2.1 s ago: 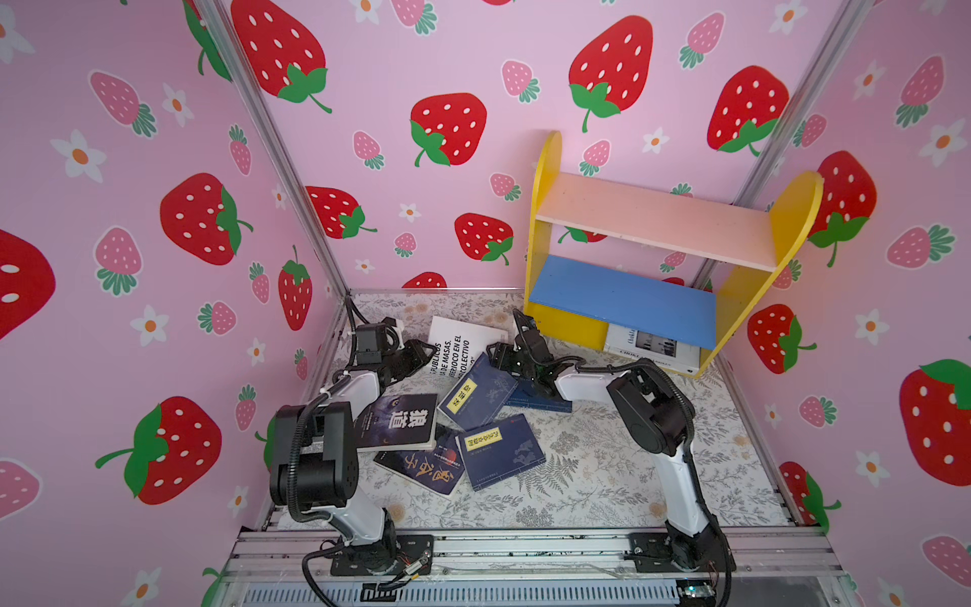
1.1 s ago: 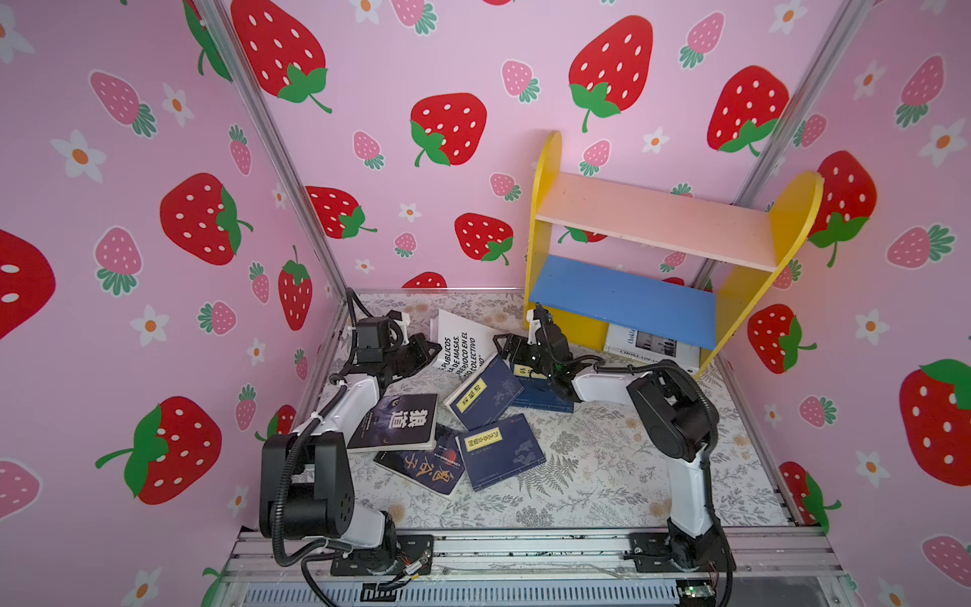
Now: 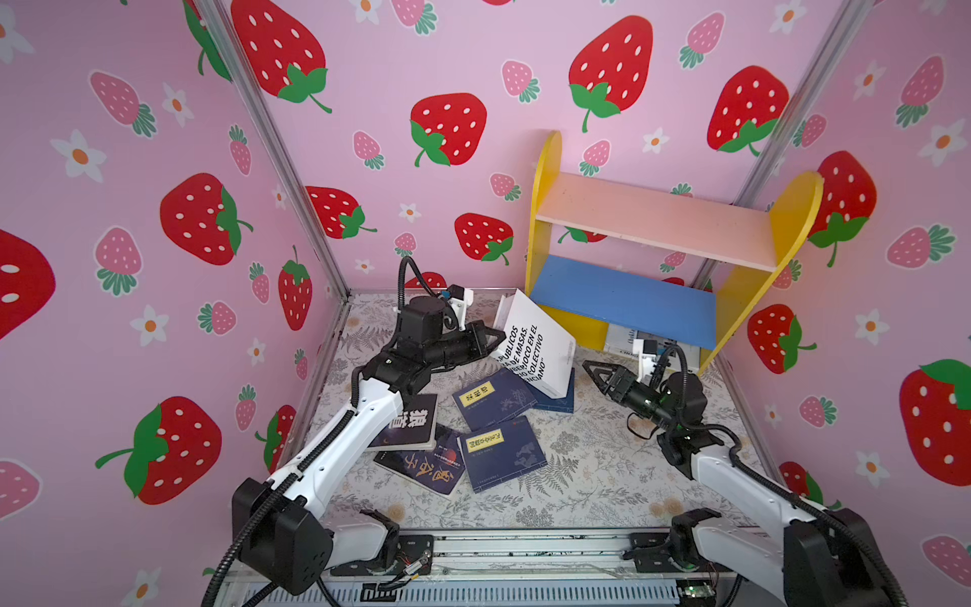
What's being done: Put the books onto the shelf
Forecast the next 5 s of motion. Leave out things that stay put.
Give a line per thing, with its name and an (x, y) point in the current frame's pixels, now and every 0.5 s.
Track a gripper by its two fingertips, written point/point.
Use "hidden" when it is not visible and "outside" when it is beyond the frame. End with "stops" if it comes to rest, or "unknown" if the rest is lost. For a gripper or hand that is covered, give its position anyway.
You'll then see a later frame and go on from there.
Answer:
white book with black lettering: (536, 343) (562, 374) (579, 395) (582, 399) (584, 391) (588, 372) (592, 353) (599, 344) (605, 337) (619, 339) (630, 340)
robot's left gripper: (504, 336)/(504, 336) (544, 371)/(544, 371) (531, 398)/(545, 392) (527, 407)/(551, 400) (539, 414)/(557, 405) (551, 403)/(557, 398) (557, 371)/(560, 365) (566, 356)/(568, 349) (572, 347)/(575, 338) (582, 342)/(586, 334) (594, 345)/(599, 335)
robot's right gripper: (585, 363)/(595, 372) (598, 390)/(614, 403) (599, 410)/(621, 425) (600, 412)/(623, 426) (598, 408)/(619, 420) (600, 407)/(623, 420) (646, 368)/(667, 384) (653, 374)/(673, 393) stops

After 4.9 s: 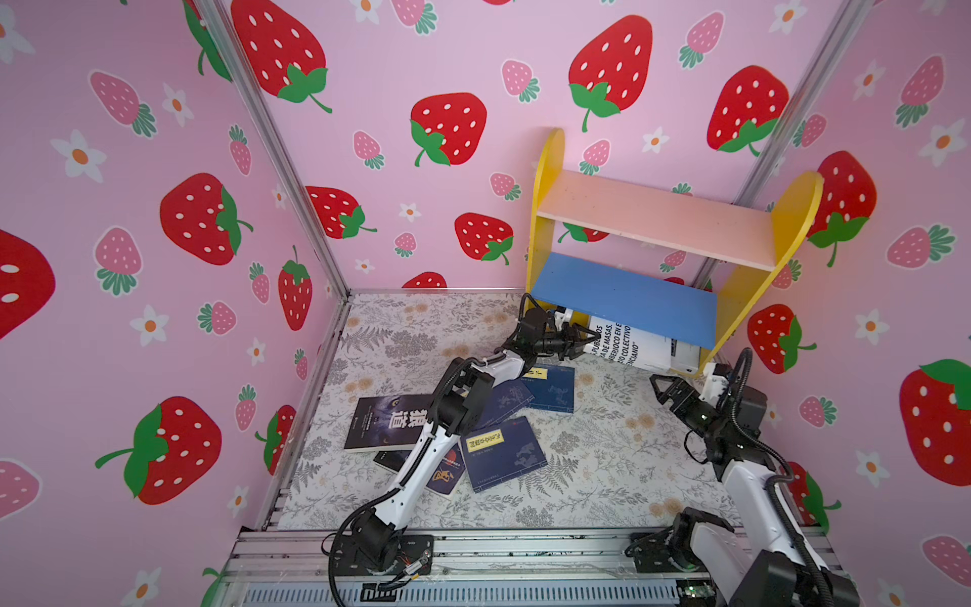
white book with black lettering: (630, 340) (631, 339) (632, 339) (633, 338) (636, 338) (640, 338) (648, 336) (654, 335) stops
robot's left gripper: (595, 345)/(600, 336) (597, 338)/(604, 327) (597, 345)/(608, 330) (563, 345)/(581, 327) (558, 345)/(581, 328) (571, 349)/(594, 332) (587, 344)/(608, 328) (592, 346)/(614, 330) (597, 348)/(619, 333) stops
robot's right gripper: (652, 378)/(672, 396) (648, 383)/(665, 403) (649, 381)/(664, 401) (642, 379)/(659, 399) (634, 375)/(647, 394) (639, 370)/(646, 387) (641, 361)/(646, 378) (647, 357)/(650, 374) (653, 357)/(656, 375) stops

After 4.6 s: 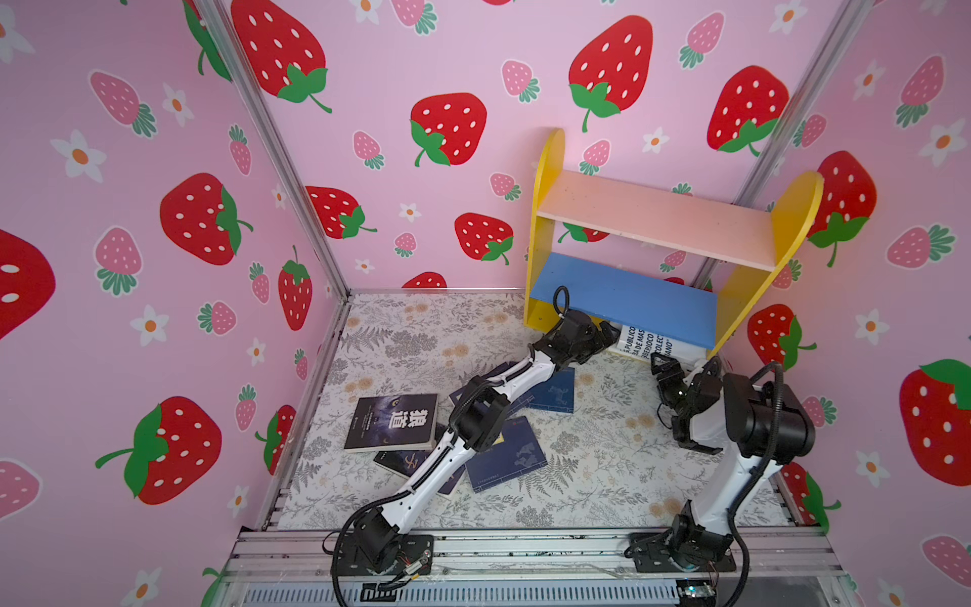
robot's left gripper: (599, 348)/(621, 333) (601, 349)/(623, 334) (600, 349)/(623, 334) (585, 348)/(608, 333) (577, 347)/(600, 333) (579, 348)/(601, 335) (567, 357)/(592, 347) (506, 369)/(538, 364) (458, 464)/(490, 456) (459, 485)/(491, 473) (471, 483)/(499, 469)
robot's right gripper: (654, 354)/(659, 375) (654, 354)/(659, 375) (654, 354)/(659, 375) (655, 357)/(660, 378) (656, 357)/(661, 377) (659, 355)/(663, 376) (660, 357)/(665, 378) (643, 340)/(662, 353) (576, 389)/(597, 391) (542, 426)/(565, 424) (531, 433)/(547, 432)

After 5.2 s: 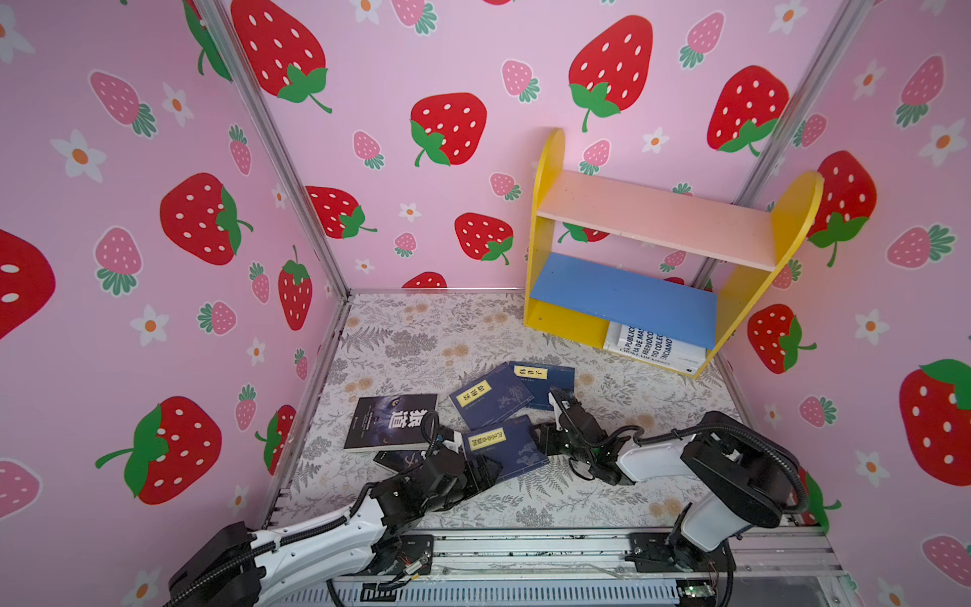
navy book with yellow label: (504, 451) (508, 442) (515, 435) (526, 385) (577, 333) (587, 335) (595, 337) (597, 338) (609, 337) (630, 313) (641, 291)
robot's left gripper: (475, 479)/(499, 466) (482, 458)/(495, 451) (494, 450)/(499, 447) (503, 391)/(505, 390) (552, 335)/(553, 334) (562, 337)/(562, 336) (563, 338)/(564, 337) (564, 339)/(565, 337) (579, 328)/(580, 327) (601, 304)/(602, 303) (621, 290)/(622, 289)
robot's right gripper: (529, 432)/(542, 431) (525, 431)/(538, 431) (524, 431)/(541, 430) (571, 374)/(593, 375) (593, 381)/(601, 386) (607, 375)/(606, 379) (613, 368)/(610, 372) (617, 365)/(615, 368) (625, 366)/(624, 368) (665, 341)/(664, 356) (705, 325)/(720, 345)

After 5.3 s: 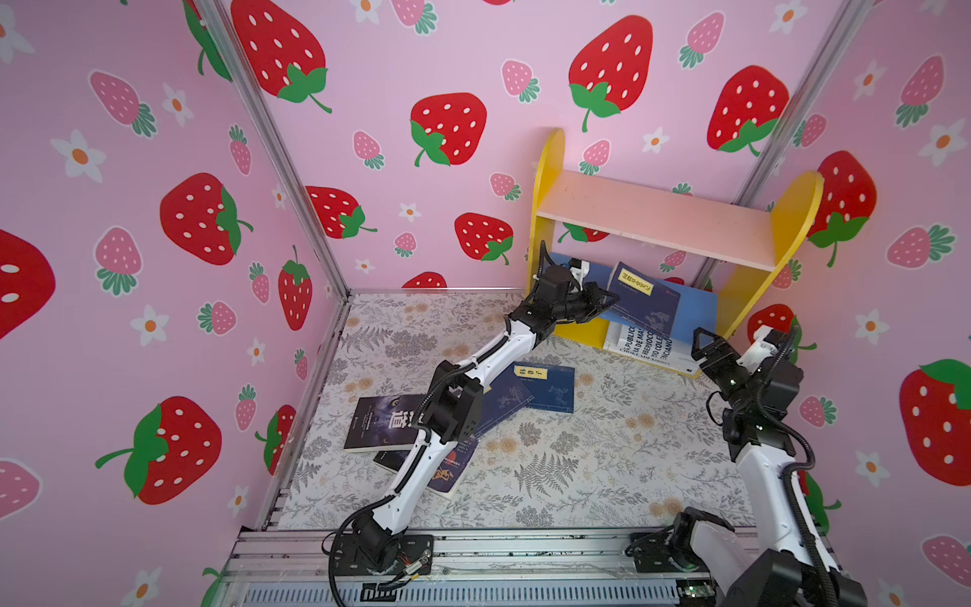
navy book with yellow label: (642, 299) (630, 292) (618, 286) (608, 281) (604, 282) (599, 284) (593, 288) (583, 289) (578, 286) (575, 284) (571, 282)
robot's left gripper: (618, 299)/(619, 297) (614, 297)/(615, 296) (607, 298)/(608, 297) (587, 279)/(588, 278) (585, 287)/(586, 287) (576, 291)/(583, 287) (540, 304)/(558, 295) (516, 314)/(537, 309) (505, 304)/(526, 298) (507, 297)/(528, 291) (510, 294)/(530, 288)
robot's right gripper: (697, 330)/(715, 349) (673, 326)/(691, 340) (653, 324)/(669, 337) (628, 313)/(646, 323) (619, 295)/(638, 305) (618, 286)/(639, 298) (611, 293)/(631, 305) (594, 291)/(613, 303) (594, 285)/(617, 297) (602, 280)/(624, 293) (580, 279)/(600, 287)

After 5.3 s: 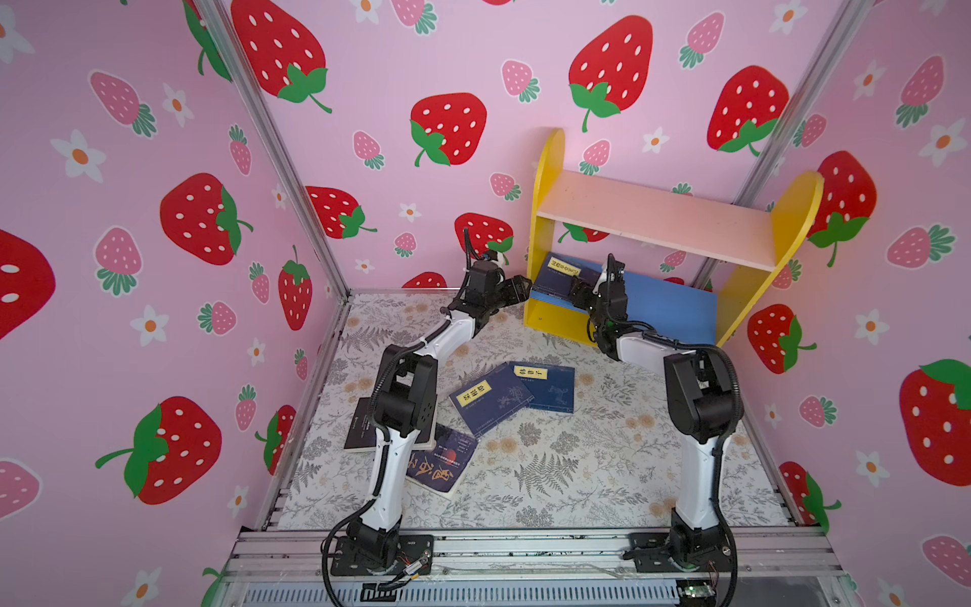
robot's right gripper: (572, 277)/(593, 285) (590, 275)/(606, 283) (582, 280)/(587, 283) (581, 283)/(584, 285) (599, 287)/(613, 296) (585, 286)/(599, 293) (596, 290)/(597, 291) stops

